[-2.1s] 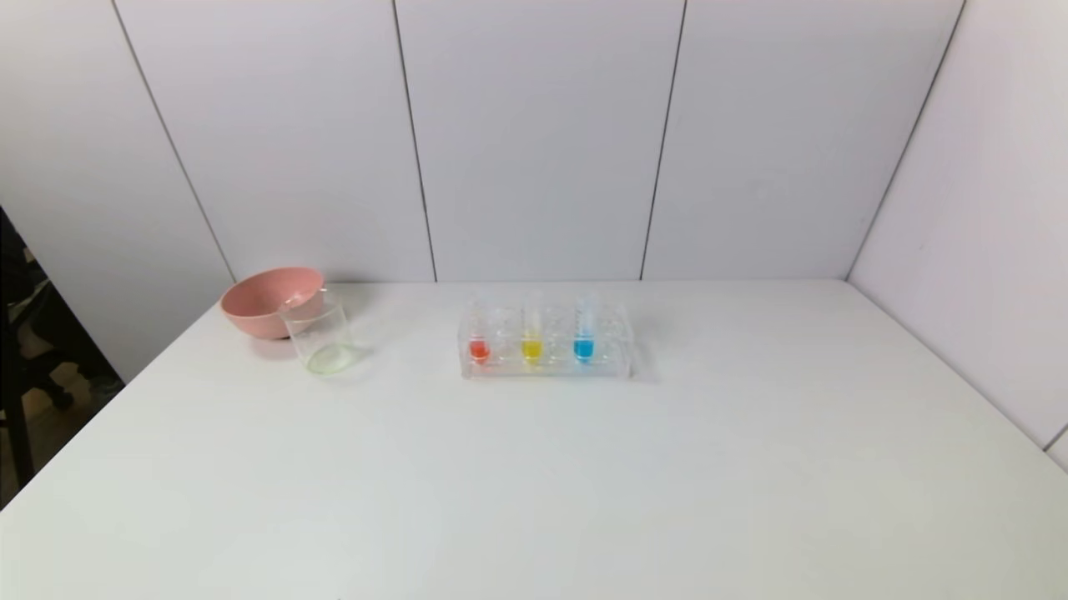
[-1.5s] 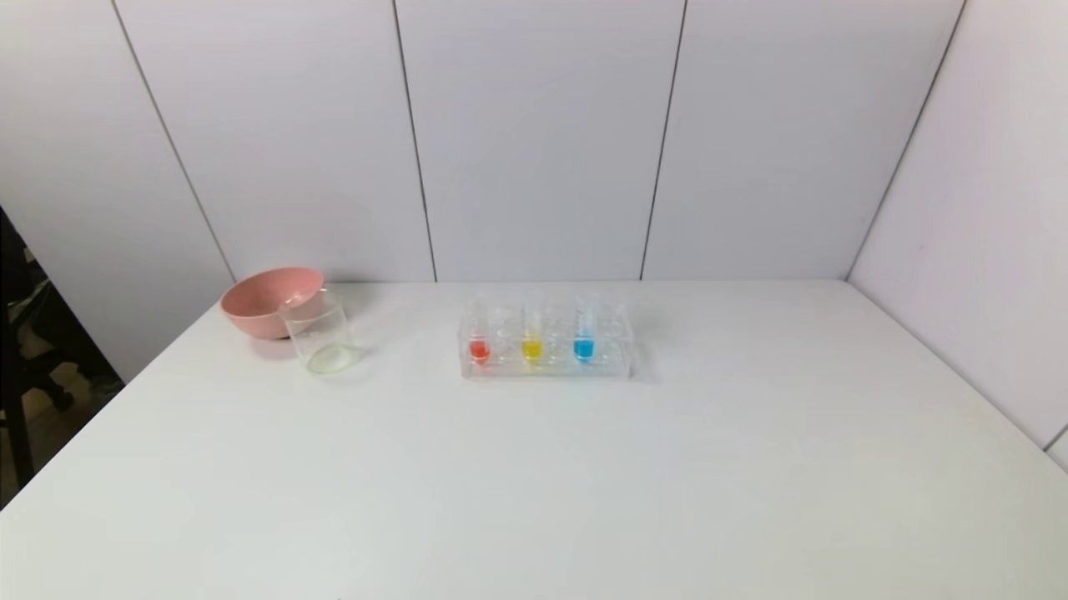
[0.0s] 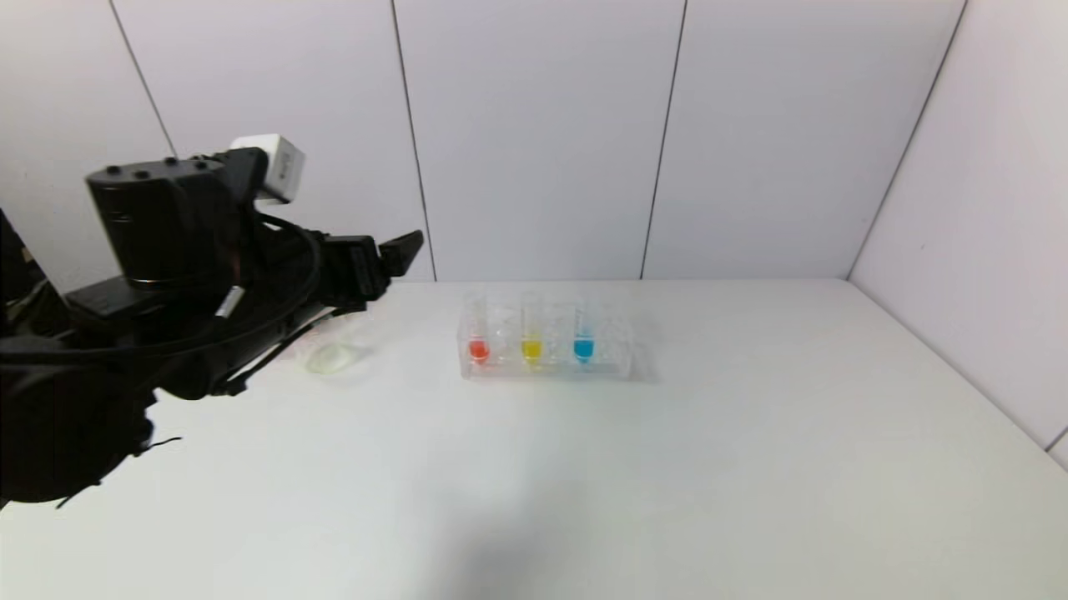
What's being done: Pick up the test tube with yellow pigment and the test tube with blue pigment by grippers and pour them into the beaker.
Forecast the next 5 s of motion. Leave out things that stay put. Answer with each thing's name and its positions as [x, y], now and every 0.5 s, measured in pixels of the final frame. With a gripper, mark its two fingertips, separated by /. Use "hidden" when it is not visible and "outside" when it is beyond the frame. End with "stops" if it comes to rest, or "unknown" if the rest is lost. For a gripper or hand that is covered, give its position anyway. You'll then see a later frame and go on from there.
robot's left gripper: [328, 230]/[414, 225] [433, 254]/[511, 255] [474, 287]/[550, 293] [488, 306]/[559, 314] [491, 312]/[561, 319] [491, 310]/[559, 316] [487, 301]/[554, 305] [480, 299]/[544, 302] [496, 303]/[514, 303] stops

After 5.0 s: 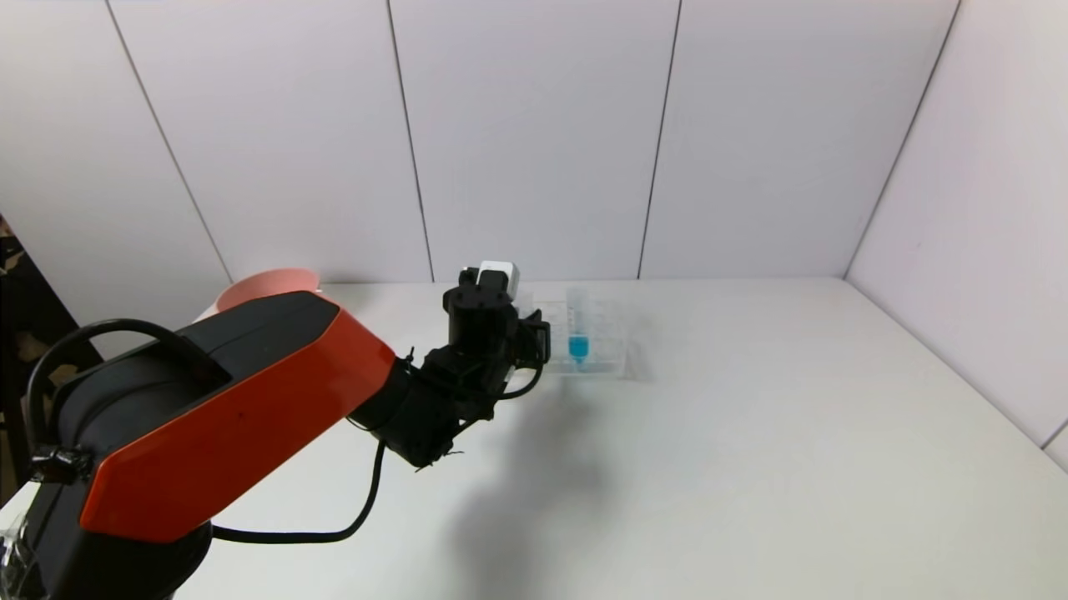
test tube with yellow pigment: [526, 327] hidden hidden hidden hidden [309, 200] [171, 224] [115, 227] [111, 227] [134, 228] [157, 252]
robot's left gripper: [496, 300]/[511, 301] [496, 285]/[511, 286] [502, 268]/[519, 269] [512, 245]/[529, 246] [449, 190]/[469, 189] [287, 179]/[307, 177] [146, 205]/[169, 201] [89, 208]/[112, 204] [90, 205]/[113, 202] [120, 209]/[139, 208] [148, 232]/[165, 236]

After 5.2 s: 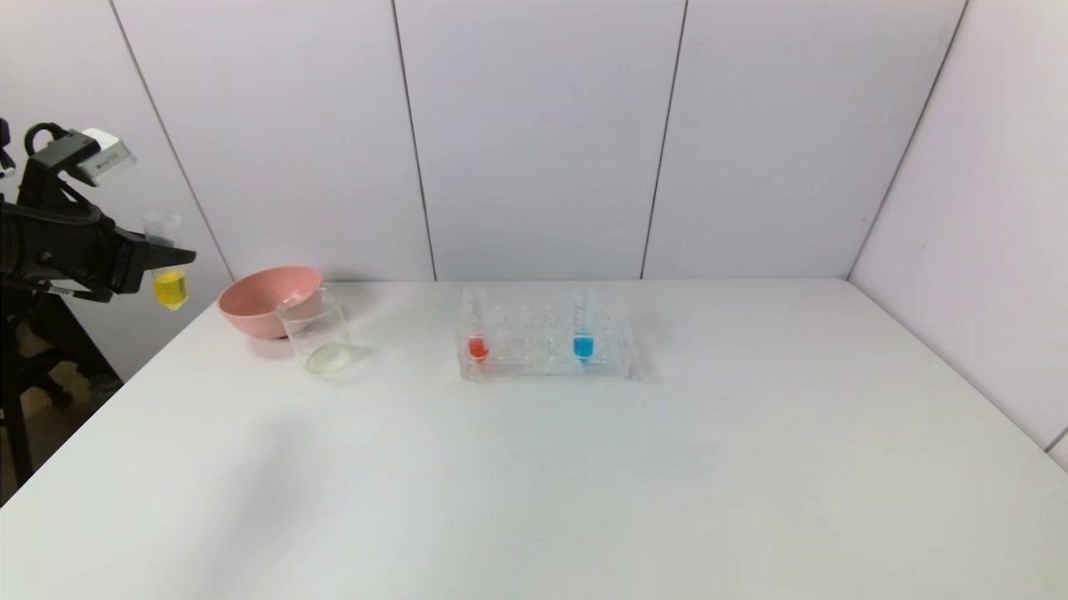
test tube with yellow pigment: [167, 262] [196, 254] [210, 254] [218, 257] [226, 260] [236, 255] [232, 257] [241, 255] [245, 252] stops
robot's left gripper: [165, 240]/[180, 247] [203, 234]/[213, 245] [225, 253]/[228, 267] [229, 251]/[231, 266] [233, 251]/[235, 266] [240, 246]/[242, 262] [235, 247]/[236, 262] [240, 245]/[241, 260] [246, 240]/[245, 255] [251, 231]/[249, 247] [252, 230]/[250, 246]

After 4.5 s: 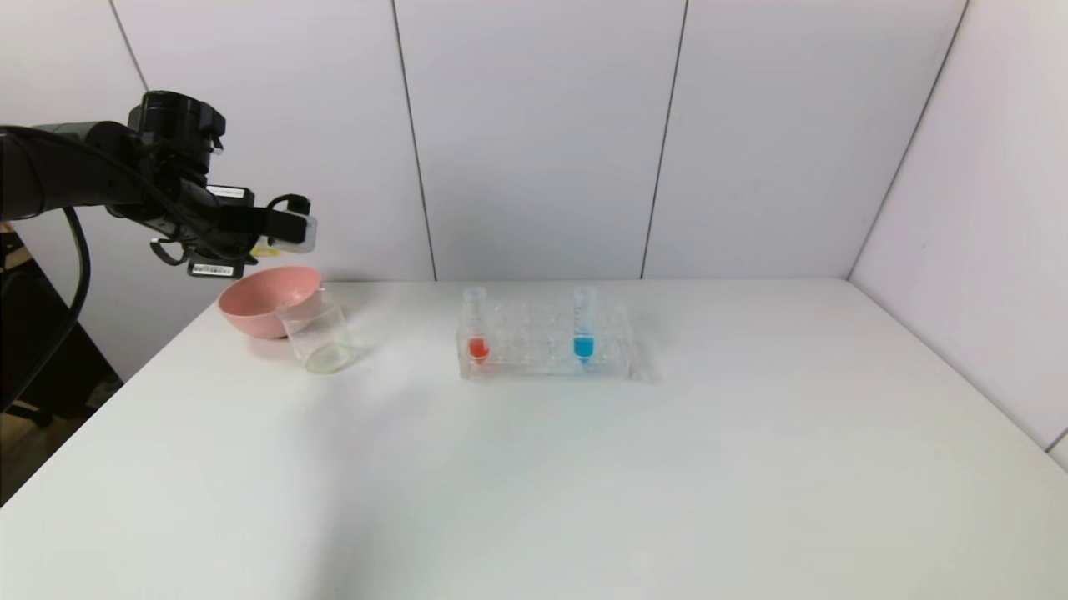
test tube with yellow pigment: [249, 245] [249, 244] [249, 245] [252, 252] [254, 251] [254, 250] [253, 252] [252, 259] [252, 264] stops
robot's left gripper: [250, 231]/[249, 247] [252, 230]/[250, 246] [253, 231]/[251, 247] [257, 239]/[254, 255] [258, 239]/[255, 255] [259, 238]/[256, 254] [259, 241]/[256, 257] [259, 252]/[254, 268] [260, 257]/[256, 272] [257, 267]/[252, 282] [253, 267]/[248, 282]

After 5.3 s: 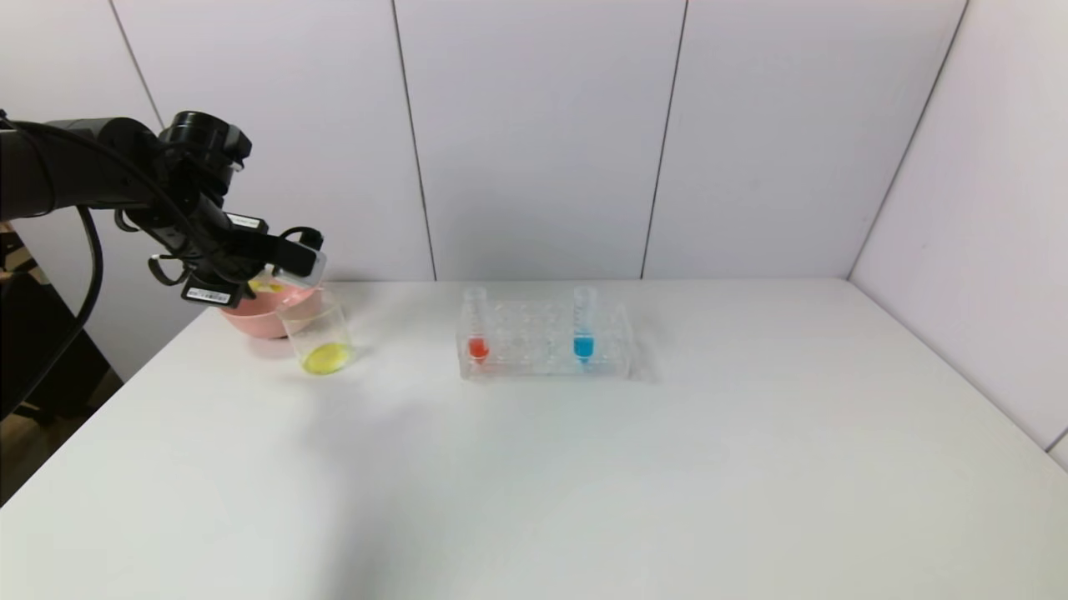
test tube with yellow pigment: [247, 270] [247, 270] [249, 270] [249, 270] [251, 269] [254, 267] [257, 265] [258, 196] [242, 187] [221, 196] [216, 206]
robot's left gripper: [254, 266]/[249, 282] [249, 264]/[244, 280] [250, 264]/[245, 279] [250, 265]/[245, 280] [249, 265]/[244, 280] [248, 264]/[242, 279] [252, 261]/[246, 277] [256, 200]/[263, 215] [188, 123]/[209, 126] [175, 159]/[195, 160] [190, 185]/[209, 185]

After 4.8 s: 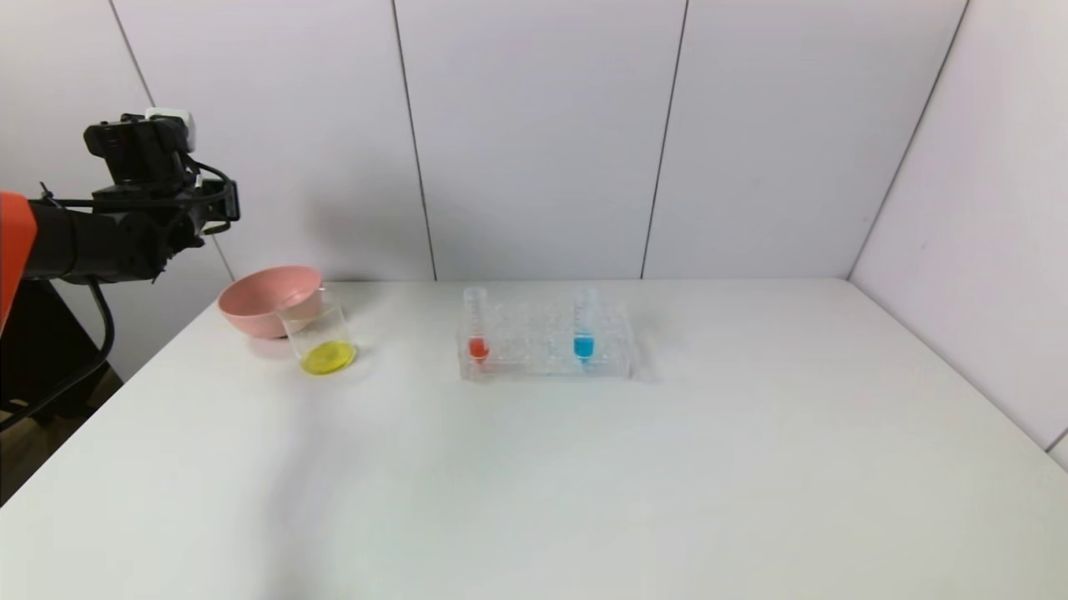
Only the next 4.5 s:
test tube with yellow pigment: [209, 202] [227, 212] [243, 224] [250, 240] [259, 268] [268, 294] [272, 307] [272, 307] hidden hidden
robot's left gripper: [185, 179]/[204, 179] [204, 192]/[222, 191] [225, 205]/[242, 204] [235, 220]/[252, 218] [240, 233]/[258, 231] [221, 229]/[277, 223] [183, 200]/[261, 191] [129, 191]/[226, 179] [184, 190]/[276, 164] [291, 218]/[382, 200]

